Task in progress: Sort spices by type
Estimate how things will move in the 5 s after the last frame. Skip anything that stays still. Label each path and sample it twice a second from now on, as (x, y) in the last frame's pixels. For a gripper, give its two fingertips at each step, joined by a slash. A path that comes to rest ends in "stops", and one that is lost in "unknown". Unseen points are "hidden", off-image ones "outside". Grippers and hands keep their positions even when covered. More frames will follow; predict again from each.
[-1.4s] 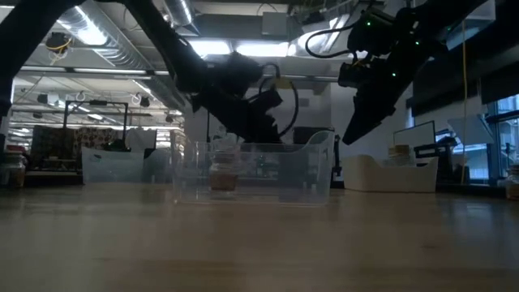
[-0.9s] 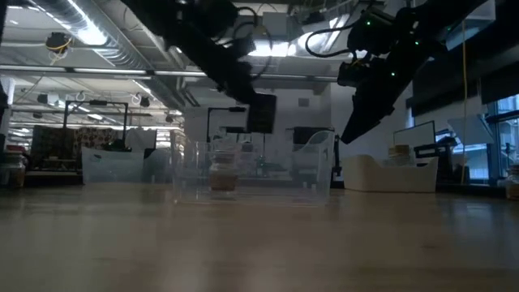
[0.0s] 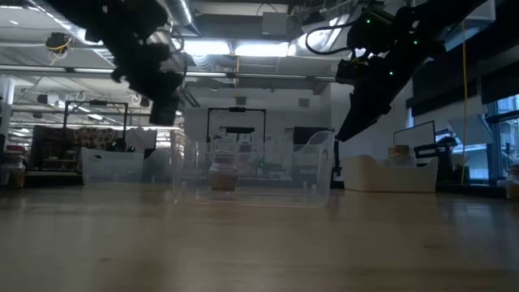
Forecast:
dark rectangular spice tin: (164, 109) (156, 129) (148, 148) (141, 164) stops
robot's left gripper: (161, 102)/(168, 104) (131, 126)/(140, 128) (132, 146)/(141, 147) (138, 161)/(147, 163) (136, 163)/(148, 165) (139, 139)/(153, 141) (194, 100)/(202, 94) (219, 101)/(223, 92) (236, 111)/(240, 103) (245, 98)/(248, 89) (245, 98)/(248, 89)
robot's right gripper: (338, 139)/(341, 141) (337, 138)/(340, 140) (336, 138)/(339, 140) (336, 138)/(339, 139) (335, 137)/(338, 139) (335, 137)/(338, 139) (335, 137)/(338, 139) (350, 120)/(348, 123) (414, 89)/(400, 99) (475, 63)/(462, 76) (508, 68)/(501, 78)

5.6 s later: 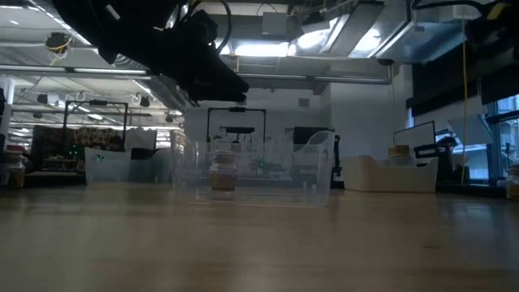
tall spice bottle with tan contents: hidden hidden hidden hidden hidden hidden hidden hidden (491, 135) (464, 129) (418, 120)
robot's left gripper: (245, 98)/(248, 90) (245, 97)/(248, 89) (245, 98)/(248, 89) (245, 98)/(248, 90) (245, 98)/(248, 89) (245, 98)/(248, 89) (245, 98)/(248, 89) (245, 98)/(248, 89) (245, 98)/(248, 89) (240, 106)/(243, 97) (237, 111)/(239, 103)
robot's right gripper: outside outside outside outside outside outside outside outside outside/(517, 127) (454, 108)/(440, 103) (418, 108)/(415, 100)

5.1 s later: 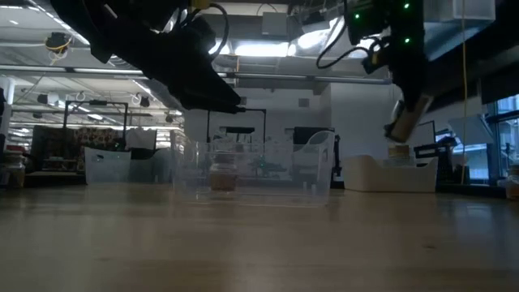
tall spice bottle with tan contents: (409, 118) (401, 138) (394, 154) (389, 159) (384, 165) stops
robot's left gripper: (237, 111)/(239, 103) (237, 110)/(240, 102) (238, 109)/(240, 102) (238, 109)/(240, 102) (238, 109)/(240, 102) (238, 109)/(240, 102) (238, 109)/(239, 102) (242, 101)/(243, 94) (241, 91)/(242, 82) (159, 106)/(167, 98) (65, 100)/(84, 105)
robot's right gripper: (410, 111)/(409, 103) (388, 121)/(394, 116) (392, 151)/(397, 144) (385, 159)/(390, 152) (382, 160)/(388, 150) (383, 138)/(390, 129) (368, 106)/(375, 100) (354, 69)/(357, 65) (378, 101)/(378, 85) (377, 97)/(387, 80) (368, 86)/(383, 70)

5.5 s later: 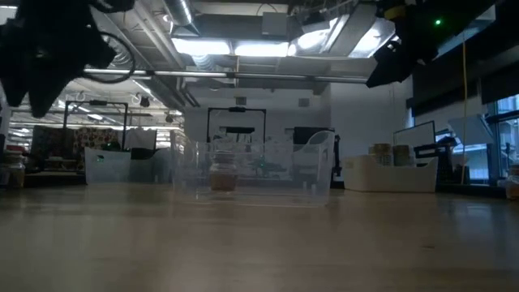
dark rectangular spice tin: hidden hidden hidden (32, 161) (54, 160) (54, 160) (54, 160) (69, 145) (88, 128) (107, 110) (119, 109)
robot's left gripper: (13, 105)/(37, 116) outside outside (37, 134)/(50, 142) (75, 116)/(74, 117) (80, 113)/(48, 116) (76, 144)/(34, 152) (65, 151)/(50, 154) (80, 134)/(75, 135) (117, 95)/(120, 96) (121, 98)/(128, 100)

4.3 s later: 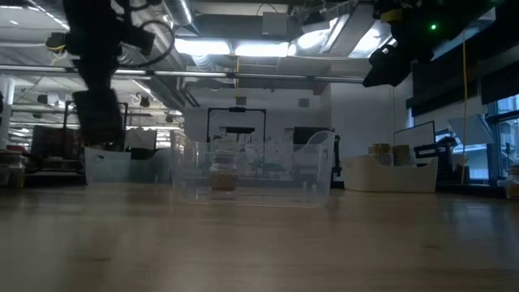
dark rectangular spice tin: (99, 117) (119, 101) (118, 121) (122, 143) (124, 150) (123, 156) (122, 161) stops
robot's left gripper: (107, 108)/(107, 109) (118, 90)/(125, 92) (116, 113)/(123, 115) (121, 132)/(128, 135) (122, 139)/(129, 142) (118, 152)/(126, 155) (116, 148)/(129, 152) (146, 109)/(156, 110) (151, 100)/(157, 99) (150, 105)/(157, 103) (101, 111)/(106, 110)

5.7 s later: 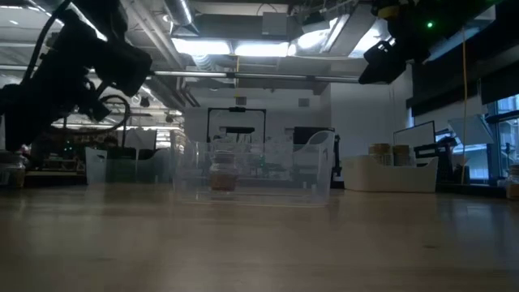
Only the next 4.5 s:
small glass spice jar: (11, 171) (11, 171) (11, 171) (28, 172) (50, 172) (61, 172) (70, 172) (79, 173) (82, 173) (85, 173)
robot's left gripper: (24, 142)/(9, 150) (22, 152)/(7, 161) (10, 155)/outside (29, 158)/(20, 165) (55, 160)/(49, 166) (75, 160)/(71, 165) (79, 161)/(76, 168) (81, 149)/(81, 153) (86, 160)/(87, 162) (86, 171)/(87, 172)

